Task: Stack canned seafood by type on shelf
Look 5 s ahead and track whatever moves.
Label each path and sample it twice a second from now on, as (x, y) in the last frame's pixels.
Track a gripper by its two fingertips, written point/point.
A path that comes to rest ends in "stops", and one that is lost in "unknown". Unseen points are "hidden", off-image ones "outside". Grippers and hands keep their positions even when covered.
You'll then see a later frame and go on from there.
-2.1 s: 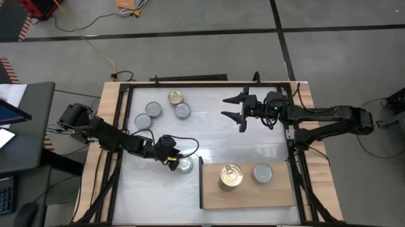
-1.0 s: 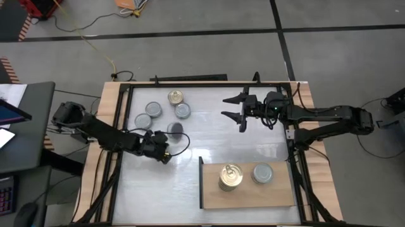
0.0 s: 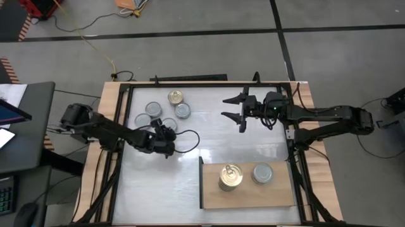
silver can: (169, 125) (175, 131) (182, 136) (187, 133) (184, 134) (179, 135) (179, 136) (179, 137) (179, 138) (180, 138) hidden
robot's left gripper: (171, 128)/(173, 134) (170, 135)/(170, 135) (173, 144)/(173, 144) (179, 136)/(179, 136) (180, 136)/(180, 136) (174, 140)/(174, 140) (172, 144)/(172, 144) (170, 139)/(170, 139) (161, 134)/(161, 134) (160, 142)/(161, 149) (158, 144)/(159, 151)
robot's right gripper: (221, 112)/(223, 100) (222, 112)/(223, 100) (222, 112)/(223, 100) (222, 111)/(223, 100) (222, 112)/(223, 100) (222, 111)/(223, 100) (222, 111)/(224, 101) (197, 122)/(199, 112) (182, 133)/(186, 123) (177, 139)/(185, 129) (174, 135)/(183, 126)

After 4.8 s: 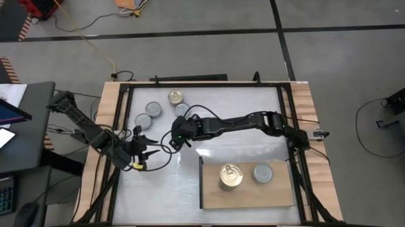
silver can: hidden hidden hidden hidden hidden (192, 132) (205, 130) hidden (262, 163) (266, 169) (269, 173)
robot's left gripper: (159, 143)/(160, 150) (158, 144)/(159, 151) (158, 144)/(159, 151) (158, 144)/(159, 151) (158, 144)/(159, 151) (157, 146)/(158, 153) (158, 147)/(159, 154) (159, 146)/(160, 153) (158, 137)/(161, 144) (160, 133)/(164, 140) (171, 141)/(173, 148)
robot's right gripper: (174, 136)/(183, 126) (175, 137)/(184, 127) (175, 139)/(184, 129) (176, 143)/(183, 133) (179, 142)/(183, 136) (192, 138)/(193, 132) (211, 133)/(212, 126) (240, 138)/(242, 132) (264, 159)/(265, 154) (270, 176)/(269, 171) (272, 177)/(269, 172)

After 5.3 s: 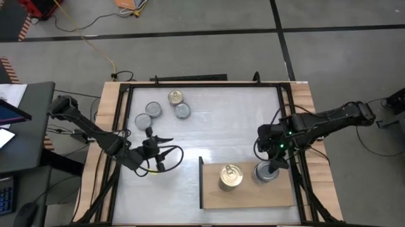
robot's left gripper: (174, 139)/(177, 146) (175, 137)/(178, 144) (176, 136)/(179, 143) (176, 136)/(179, 143) (176, 123)/(179, 127) (179, 124)/(180, 129) (180, 123)/(181, 128) (180, 113)/(182, 118) (185, 117)/(187, 122) stops
robot's right gripper: (270, 173)/(268, 168) (270, 171)/(269, 163) (265, 171)/(265, 163) (267, 168)/(268, 160) (244, 130)/(247, 120) (219, 109)/(224, 100) (211, 102)/(216, 92) (207, 91)/(211, 80) (208, 92)/(212, 82) (206, 92)/(209, 81) (204, 91)/(207, 79)

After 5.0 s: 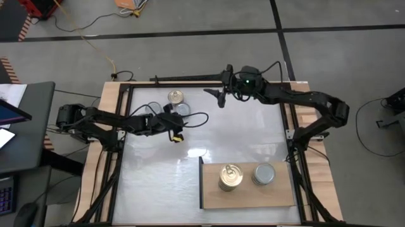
silver can: (182, 111) (182, 111) (182, 111) (182, 111) (182, 111) (182, 111) (181, 111) (180, 111) (178, 113) (175, 120) (175, 120)
robot's left gripper: (187, 117)/(188, 122) (185, 117)/(187, 122) (181, 120)/(183, 125) (181, 119)/(183, 124) (182, 122)/(184, 128) (180, 121)/(180, 127) (179, 112)/(179, 118) (178, 116)/(178, 119) (174, 124)/(174, 124) (173, 130)/(173, 130) (175, 126)/(176, 126)
robot's right gripper: (204, 91)/(207, 79) (210, 91)/(213, 80) (212, 91)/(215, 80) (210, 94)/(213, 82) stops

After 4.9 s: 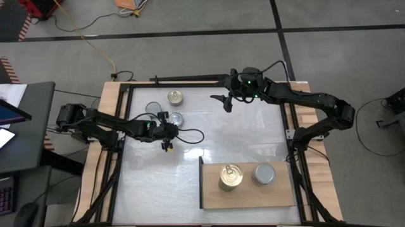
silver can: (175, 120) (175, 120) (175, 120) (172, 120) (175, 126) (179, 127) (179, 127) (179, 126) (172, 129) stops
robot's left gripper: (175, 127)/(175, 127) (176, 123)/(177, 130) (172, 123)/(172, 129) (171, 129)/(171, 129) (168, 134)/(168, 134) (168, 133)/(168, 133) (175, 128)/(175, 130) (174, 132)/(174, 132) (171, 134)/(171, 134) (168, 136)/(168, 136) (165, 137)/(165, 137)

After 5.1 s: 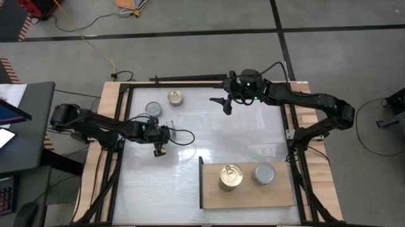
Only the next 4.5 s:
robot's left gripper: (165, 137)/(165, 137) (167, 133)/(167, 134) (167, 132)/(169, 139) (166, 131)/(168, 138) (172, 129)/(173, 136) (178, 128)/(177, 136) (176, 131)/(168, 140) (175, 130)/(166, 137) (169, 127)/(165, 129) (170, 125)/(168, 129)
robot's right gripper: (210, 99)/(213, 87) (210, 99)/(213, 88) (210, 99)/(213, 88) (210, 99)/(213, 88) (210, 99)/(213, 88) (217, 101)/(219, 89) (229, 98)/(233, 86) (227, 98)/(231, 86) stops

